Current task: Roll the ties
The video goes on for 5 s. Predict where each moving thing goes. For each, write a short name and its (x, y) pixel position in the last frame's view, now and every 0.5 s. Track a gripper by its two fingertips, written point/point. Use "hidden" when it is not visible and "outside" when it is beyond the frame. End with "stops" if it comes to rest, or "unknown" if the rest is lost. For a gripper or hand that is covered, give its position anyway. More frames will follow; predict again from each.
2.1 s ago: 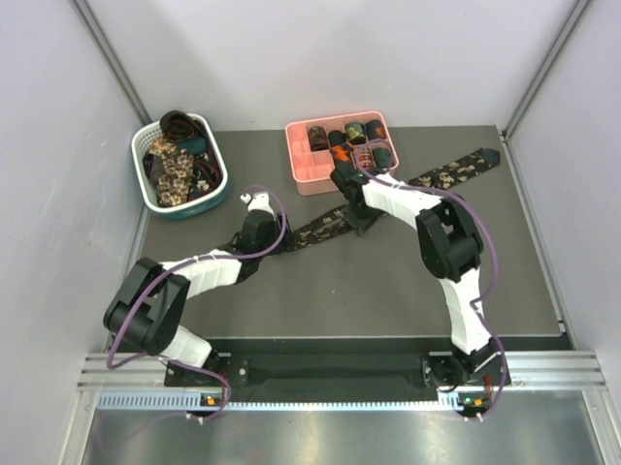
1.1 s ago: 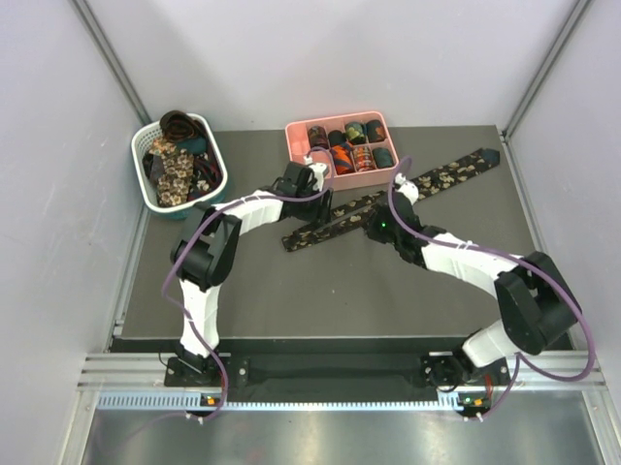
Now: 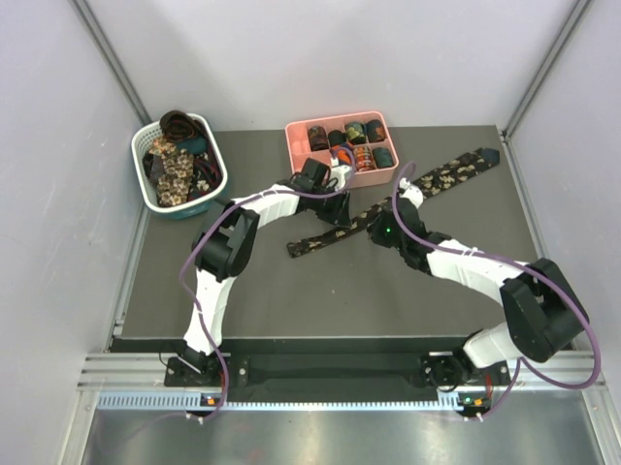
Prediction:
black floral tie: (403, 198) (403, 201) (404, 205) (408, 208) stops
robot's left gripper: (344, 223)/(350, 225) (345, 230)/(354, 236) (352, 244)/(364, 250) (328, 244)/(353, 257) (275, 257)/(307, 259) (233, 261)/(262, 249) (231, 262)/(260, 249) (235, 264)/(265, 253) (260, 274)/(287, 271) (284, 273)/(310, 284) (294, 270)/(315, 288)
robot's right gripper: (370, 228)/(370, 228) (373, 227)/(380, 230) (385, 226)/(393, 230) (386, 233)/(400, 236) (346, 259)/(365, 253) (307, 283)/(323, 268) (302, 288)/(315, 276) (308, 289)/(308, 288) (317, 282)/(318, 282) (316, 277)/(316, 277) (311, 276)/(311, 276)

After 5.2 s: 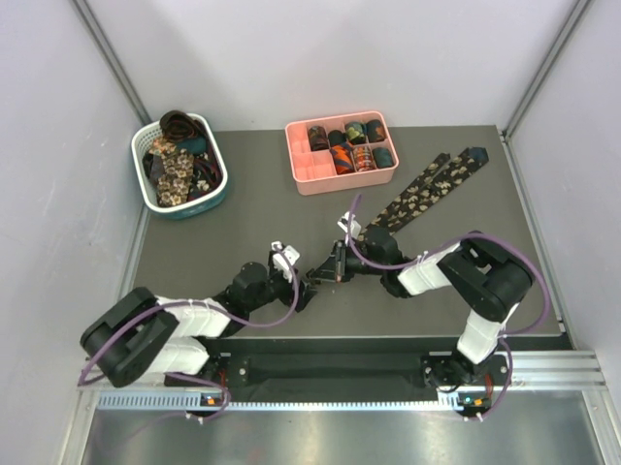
robot's left gripper: (299, 271)/(318, 290) (312, 264)/(328, 282) (316, 268)/(327, 282) (320, 269)/(327, 277) (316, 273)/(325, 285) (318, 268)/(330, 284) (320, 267)/(331, 281) (314, 273)/(325, 288) stops
robot's right gripper: (311, 274)/(311, 274) (312, 274)/(312, 274) (315, 273)/(315, 273) (320, 269)/(320, 269) (327, 269)/(327, 269) (328, 266)/(328, 266) (318, 270)/(318, 270) (310, 277)/(310, 277) (314, 271)/(314, 271) (323, 268)/(323, 268) (328, 270)/(328, 270)

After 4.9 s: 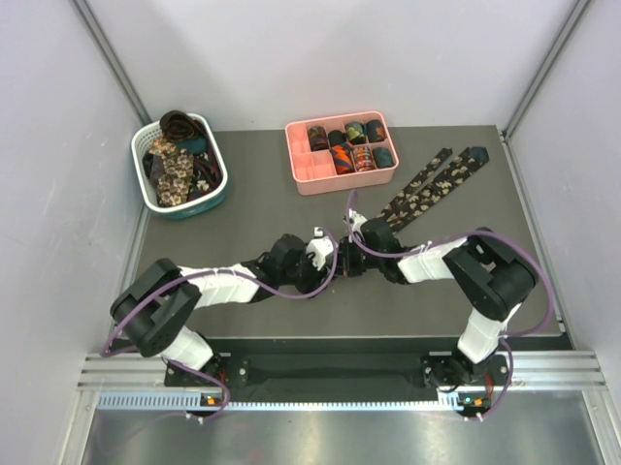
robot's left gripper: (317, 273)/(328, 286) (316, 259)/(329, 275) (320, 270)/(327, 279) (320, 270)/(327, 279) (319, 268)/(329, 280) (322, 257)/(335, 274) (325, 265)/(335, 280) (327, 269)/(332, 277) (327, 272)/(332, 280) stops
robot's right gripper: (328, 270)/(328, 270) (327, 270)/(328, 270) (326, 270)/(329, 269) (331, 264)/(335, 264) (335, 269)/(336, 268) (336, 269)/(336, 269) (336, 269)/(336, 269) (340, 257)/(353, 257) (364, 226)/(394, 241) (360, 225)/(387, 242) (362, 232)/(384, 248)

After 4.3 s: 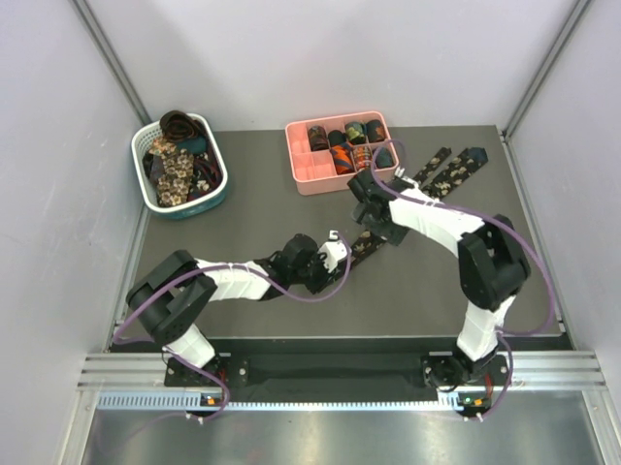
robot's right gripper: (363, 223)/(391, 240) (360, 230)/(386, 246) (375, 236)/(385, 244) (383, 229)/(400, 245) (399, 222)/(412, 235) (416, 211)/(425, 222) (424, 203)/(433, 213) (432, 193)/(445, 207) (426, 181)/(446, 195) (370, 239)/(378, 242) (347, 253)/(348, 253)

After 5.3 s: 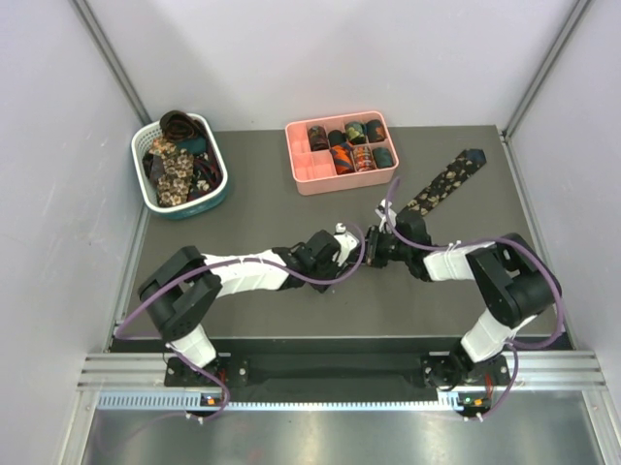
robot's left gripper: (322, 276)/(330, 283) (321, 283)/(328, 290) (323, 285)/(329, 293) (323, 285)/(330, 293) (323, 286)/(330, 293) (323, 286)/(330, 293) (322, 285)/(330, 293) (322, 285)/(330, 293) (321, 284)/(332, 294) (327, 243)/(349, 263) (276, 217)/(308, 224)
robot's right gripper: (345, 259)/(346, 260) (346, 266)/(346, 266) (358, 263)/(361, 263) (350, 294)/(355, 292) (309, 321)/(313, 314) (300, 303)/(305, 293) (312, 297)/(317, 284) (319, 291)/(322, 282) (322, 288)/(322, 287) stops

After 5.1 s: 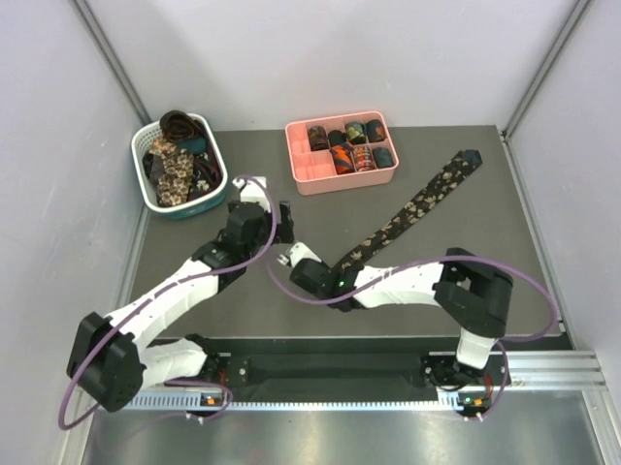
robot's left gripper: (259, 221)/(292, 222) (255, 227)/(288, 225) (294, 237)/(319, 250) (312, 251)/(330, 271) (322, 261)/(337, 283) (331, 264)/(339, 277) (333, 269)/(339, 279) (330, 269)/(340, 285) (331, 262)/(344, 280) (340, 264)/(346, 273) (337, 268)/(343, 276)
robot's right gripper: (323, 281)/(324, 281) (324, 275)/(325, 274) (328, 271)/(328, 270) (331, 273)/(331, 273) (332, 271)/(333, 271) (334, 266)/(335, 266) (340, 265)/(340, 265) (342, 264)/(342, 264) stops

